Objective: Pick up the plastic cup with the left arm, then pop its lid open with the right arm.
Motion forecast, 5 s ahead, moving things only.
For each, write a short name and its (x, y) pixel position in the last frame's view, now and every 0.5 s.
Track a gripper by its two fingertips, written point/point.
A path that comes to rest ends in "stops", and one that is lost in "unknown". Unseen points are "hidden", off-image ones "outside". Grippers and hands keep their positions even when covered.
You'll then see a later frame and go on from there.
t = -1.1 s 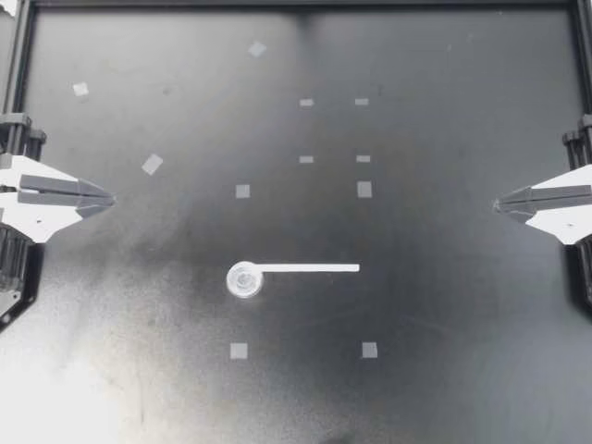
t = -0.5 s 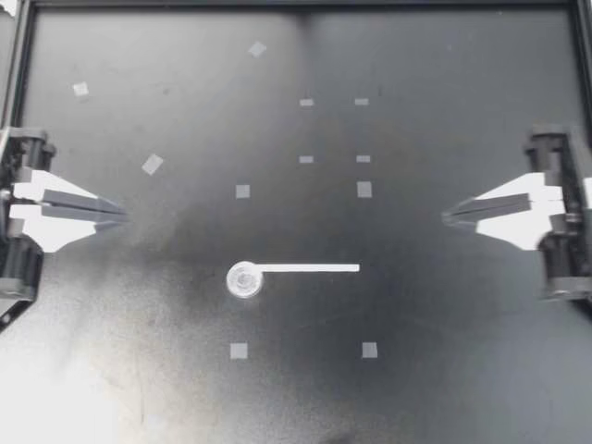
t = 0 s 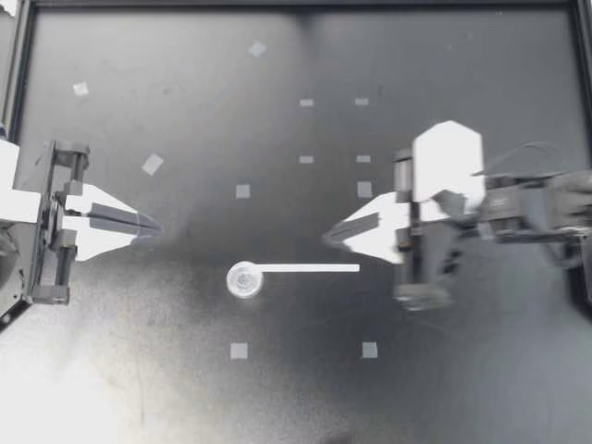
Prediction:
clear round plastic lid: (244, 279) (244, 279) (244, 279) (244, 279) (244, 279) (244, 279) (244, 279) (246, 280) (255, 286) (259, 288) (257, 280)
robot's left gripper: (147, 227)/(147, 227) (149, 235)/(149, 242) (147, 220)/(144, 265) (172, 224)/(170, 279) (195, 240)/(193, 293) (217, 248)/(216, 305) (227, 252)/(226, 307) (232, 254)/(232, 309) (236, 254)/(236, 309) (238, 261)/(238, 304) (238, 269)/(238, 295)
robot's right gripper: (339, 233)/(339, 233) (283, 252)/(283, 252) (265, 263)/(265, 263) (259, 267)/(259, 267) (261, 270)/(261, 270) (263, 272)/(263, 272) (260, 273)/(260, 273) (262, 275)/(262, 275) (267, 278)/(267, 278) stops

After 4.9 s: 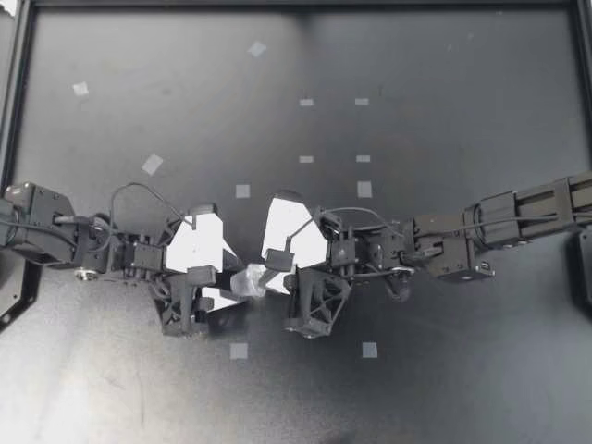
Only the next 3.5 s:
clear plastic cup: (248, 282) (253, 278) (263, 268) (274, 252) (278, 246) (274, 244) (271, 239) (269, 233)
clear round plastic lid: (257, 280) (261, 276) (270, 266) (279, 250) (283, 244) (270, 239) (259, 222) (250, 202)
robot's left gripper: (238, 267)/(238, 297) (238, 273)/(238, 291) (260, 255)/(259, 276) (266, 240)/(265, 263) (268, 234)/(267, 258) (268, 234)/(267, 258) (266, 233)/(266, 256) (263, 224)/(262, 248)
robot's right gripper: (267, 279)/(267, 279) (283, 278)/(283, 278) (320, 247)/(321, 245) (374, 236)/(371, 225) (342, 257)/(331, 246) (321, 245)/(306, 235) (386, 200)/(360, 172) (403, 220)/(397, 171)

